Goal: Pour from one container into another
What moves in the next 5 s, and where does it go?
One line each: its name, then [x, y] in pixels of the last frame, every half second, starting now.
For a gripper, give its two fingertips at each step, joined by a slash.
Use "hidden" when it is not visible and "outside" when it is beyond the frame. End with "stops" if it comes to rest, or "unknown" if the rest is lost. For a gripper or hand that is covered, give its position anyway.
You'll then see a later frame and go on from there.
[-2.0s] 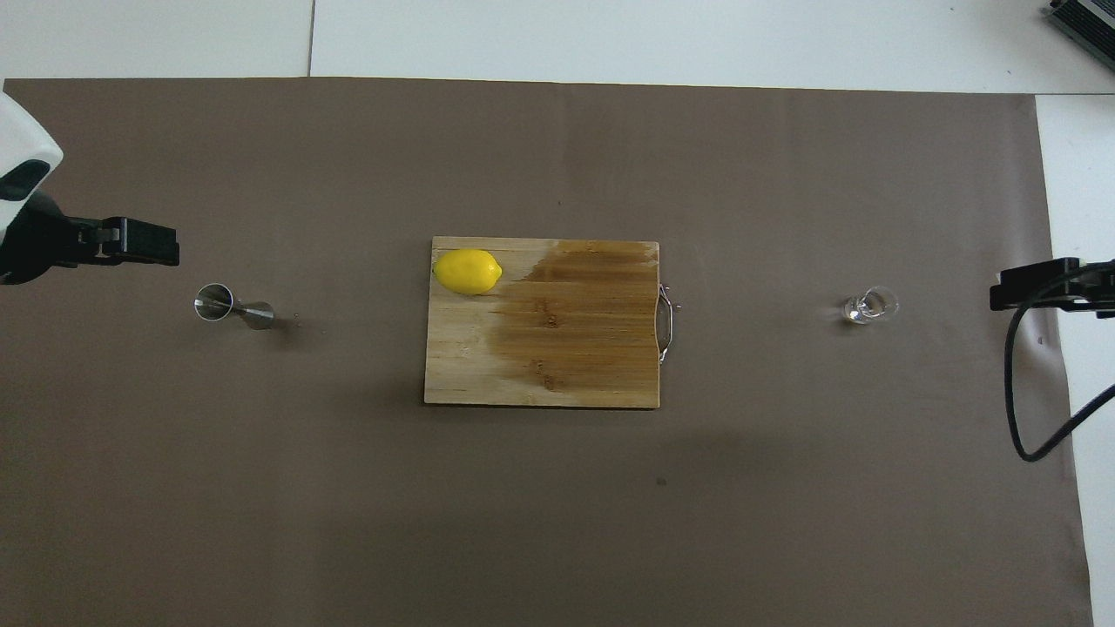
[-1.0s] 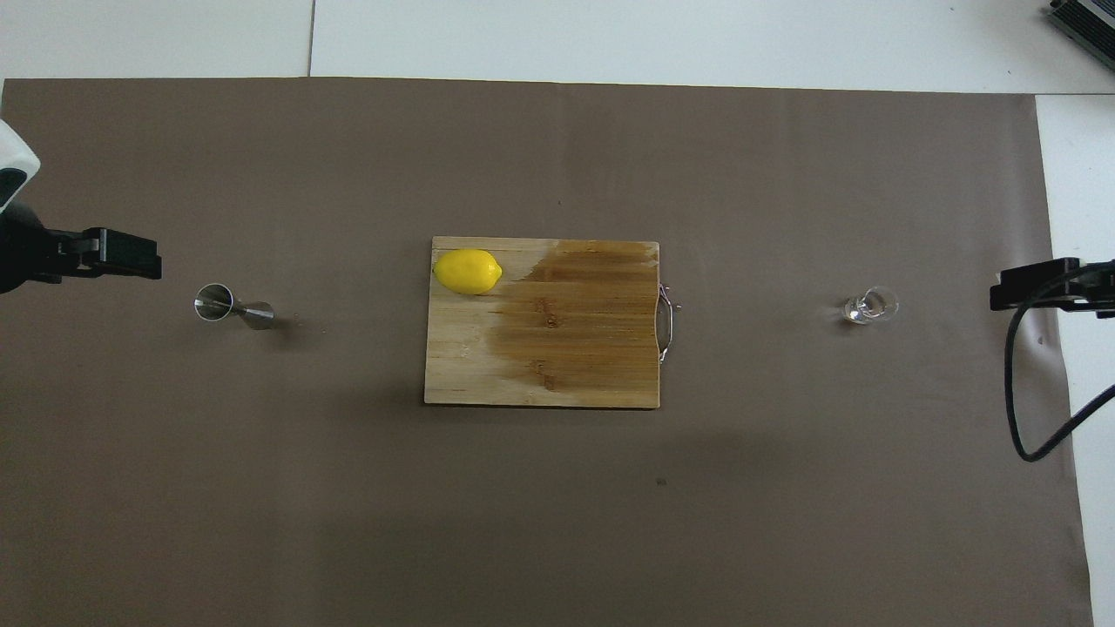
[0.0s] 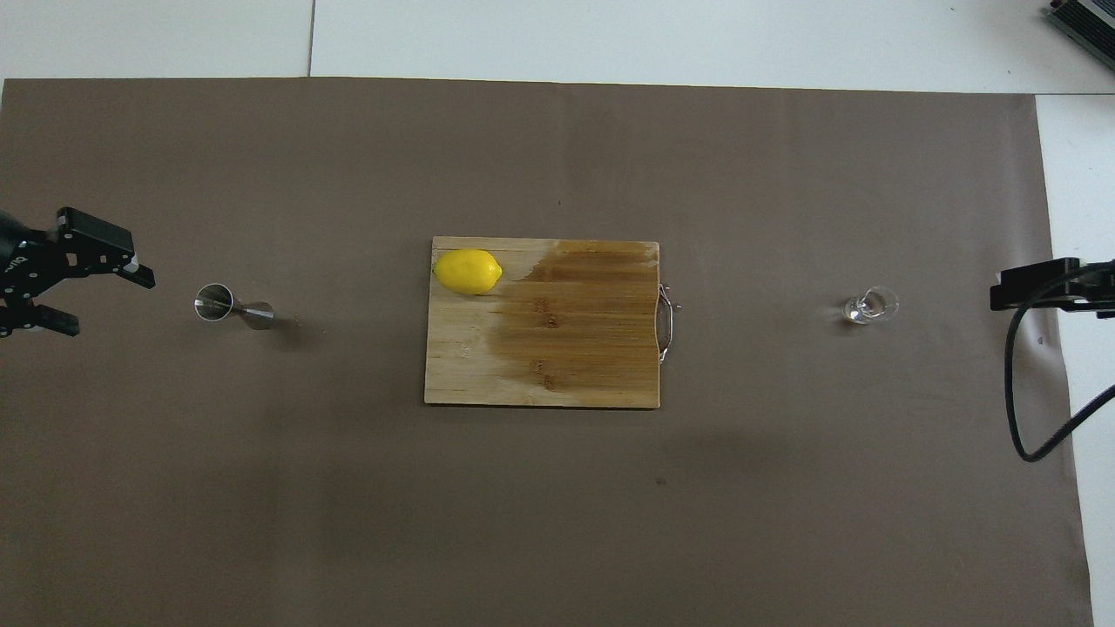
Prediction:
robot's left gripper: [145, 279]/[74, 324] [141, 267]/[95, 333] [148, 246]/[120, 324] [158, 230]/[142, 311] [171, 222]/[161, 298] [190, 230]/[179, 303] [204, 239]/[193, 309] [207, 260]/[198, 326] stops

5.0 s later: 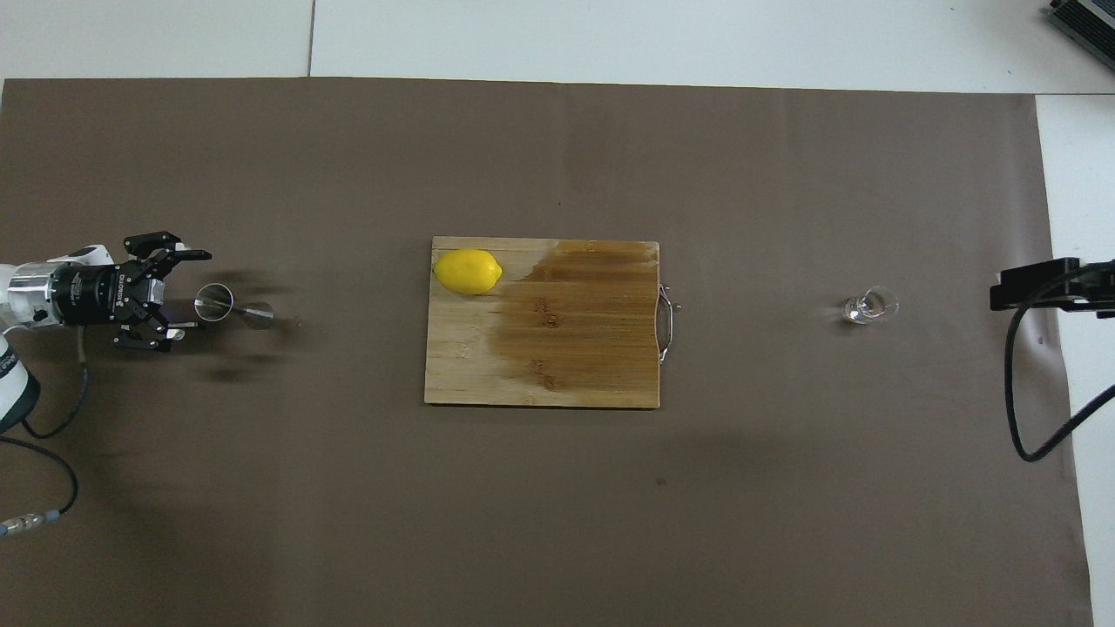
steel jigger: [232, 308] [232, 308] [232, 308] [232, 306] [232, 300] [236, 298] [263, 285] [331, 266] [397, 257] [438, 229] [504, 237]
robot's left gripper: [203, 256]/[198, 322] [213, 257]/[207, 322] [216, 258]/[210, 323] [221, 261]/[215, 320] [226, 272]/[222, 309] [229, 270]/[226, 306] [261, 255]/[254, 292] [338, 240]/[326, 279] [406, 230]/[393, 270] [454, 201]/[445, 243] [525, 215]/[515, 256]

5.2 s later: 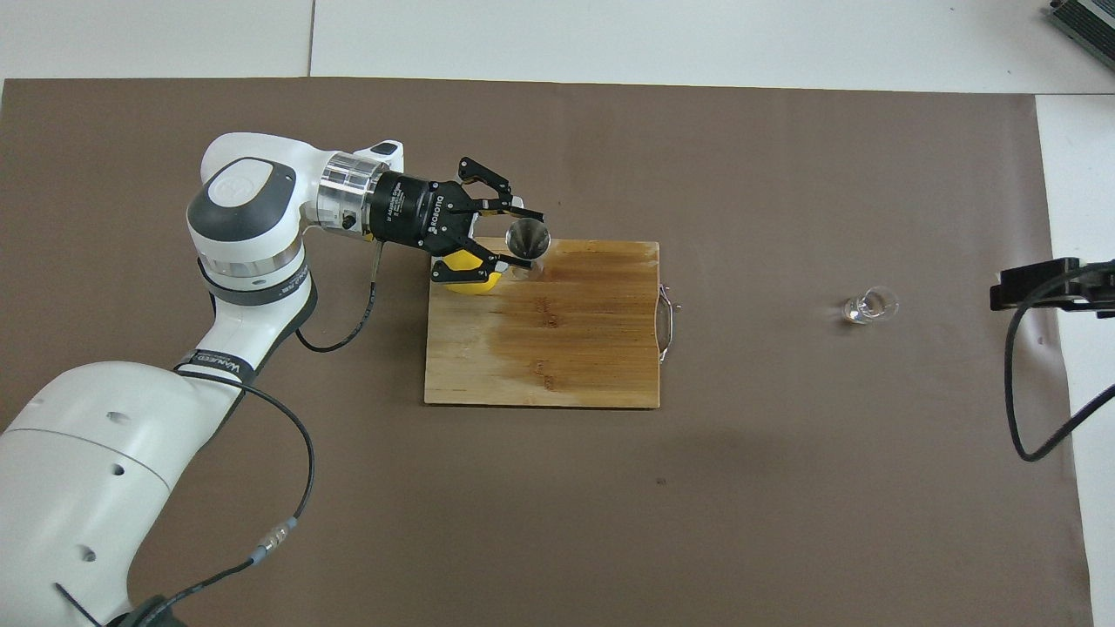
steel jigger: [528, 244] [574, 259] [608, 275] [627, 285] [639, 295] [648, 302] [646, 301] stops
robot's left gripper: [541, 220]/[531, 261] [583, 234]/[576, 273] [620, 255]/[614, 293] [636, 260]/[630, 297] [652, 272]/[646, 310] [659, 279]/[653, 315] [659, 278]/[653, 318] [654, 271]/[646, 327] [645, 260]/[636, 326] [638, 252]/[629, 318] [626, 224]/[621, 293]

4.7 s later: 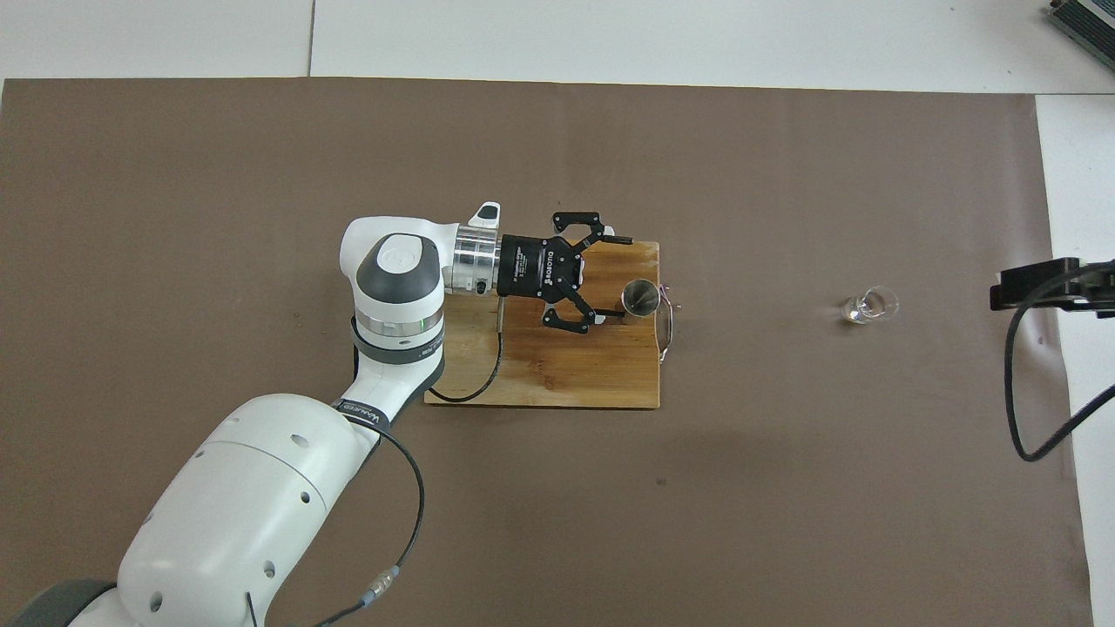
small clear glass: [869, 307] [869, 307] [869, 307] [869, 307] [869, 307] [869, 307] [869, 307] [869, 307] [871, 308] [862, 296] [832, 260]
robot's left gripper: [629, 239]/[623, 306] [604, 203]/[601, 274] [490, 154]/[486, 234] [372, 176]/[352, 250] [276, 208]/[229, 267] [194, 239]/[120, 265] [126, 226]/[41, 218] [148, 239]/[66, 226] [190, 240]/[107, 240] [198, 238]/[112, 242] [176, 250]/[88, 257]
robot's right gripper: [1099, 305]/[999, 298] [1093, 282]/[996, 291] [1033, 253]/[968, 291] [974, 255]/[941, 311] [923, 261]/[905, 317] [886, 274]/[874, 328] [881, 277]/[870, 332] [877, 278]/[866, 331] [867, 286]/[859, 326] [855, 285]/[849, 314] [834, 238]/[826, 270]

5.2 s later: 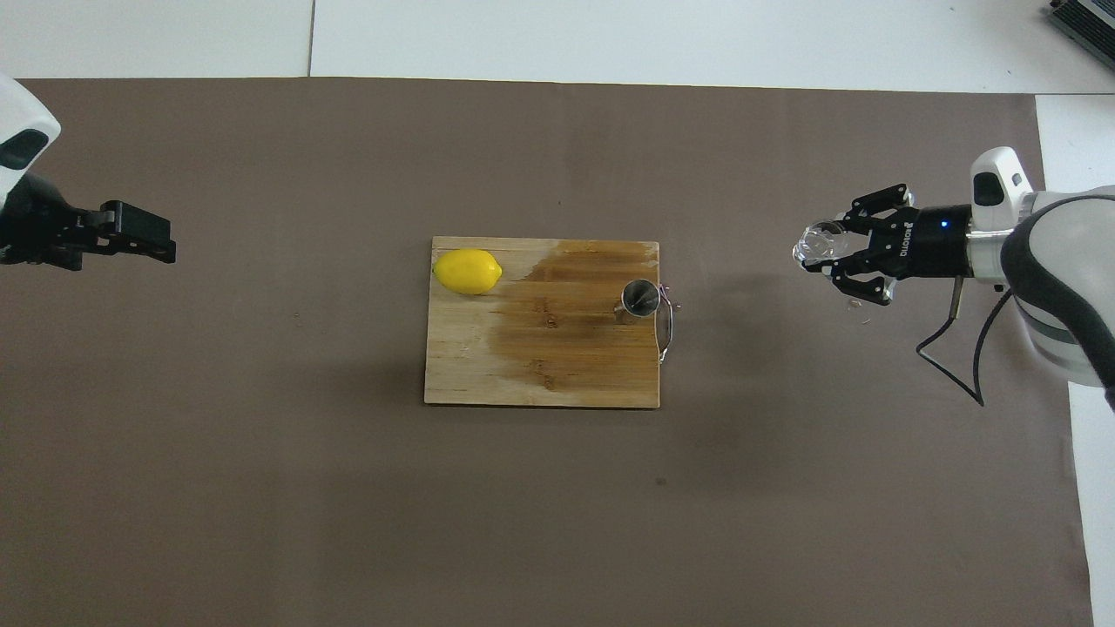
small clear glass: [821, 246] [746, 240] [706, 261] [690, 272] [674, 284] [670, 287] stops
robot's left gripper: [165, 251]/[76, 258] [158, 246]/[67, 254] [158, 242]/[66, 250] [157, 247]/[66, 255] [143, 248]/[50, 256] [140, 258]/[48, 268] [138, 261]/[46, 271] [138, 278]/[46, 288] stops
robot's right gripper: [815, 230]/[806, 263] [746, 229]/[735, 262] [712, 249]/[699, 282] [687, 262]/[675, 295] [687, 271]/[674, 305] [685, 278]/[671, 312] stops

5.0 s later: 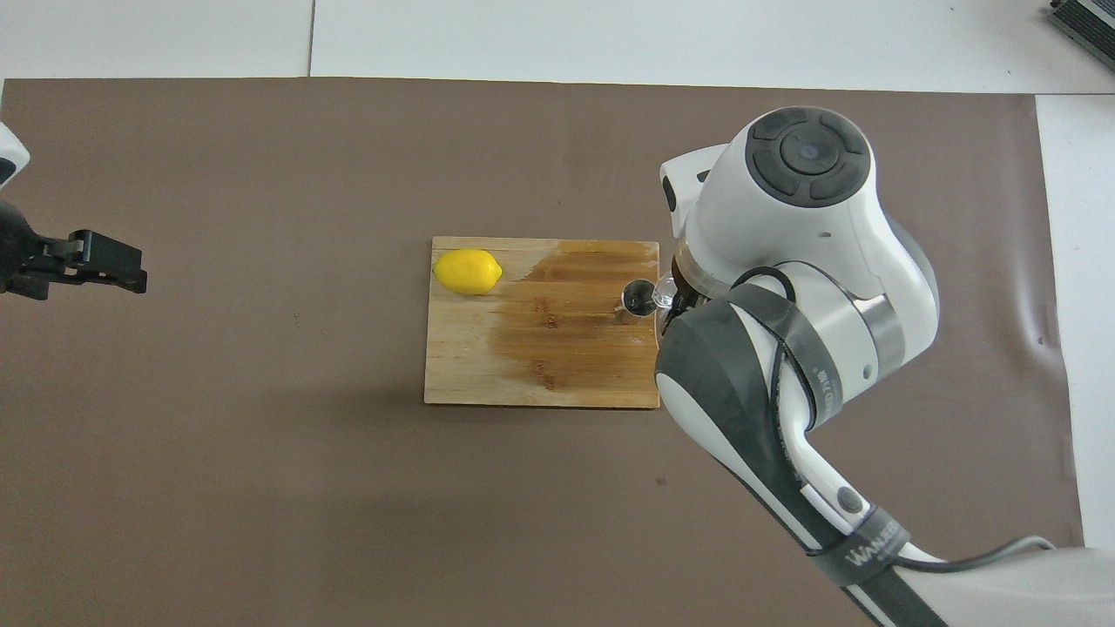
small clear glass: [667, 293] [661, 291] [662, 291] [661, 291] [660, 291] hidden hidden hidden [676, 258] [765, 215] [880, 213]
robot's right gripper: [692, 283]/[676, 317] [683, 282]/[667, 316] [686, 280]/[670, 313] [686, 280]/[671, 313] [683, 283]/[668, 315] [676, 281]/[659, 313] [675, 276]/[658, 307] [674, 272]/[657, 303] [674, 260]/[656, 293] [777, 206]/[763, 240] [876, 195]/[865, 228]

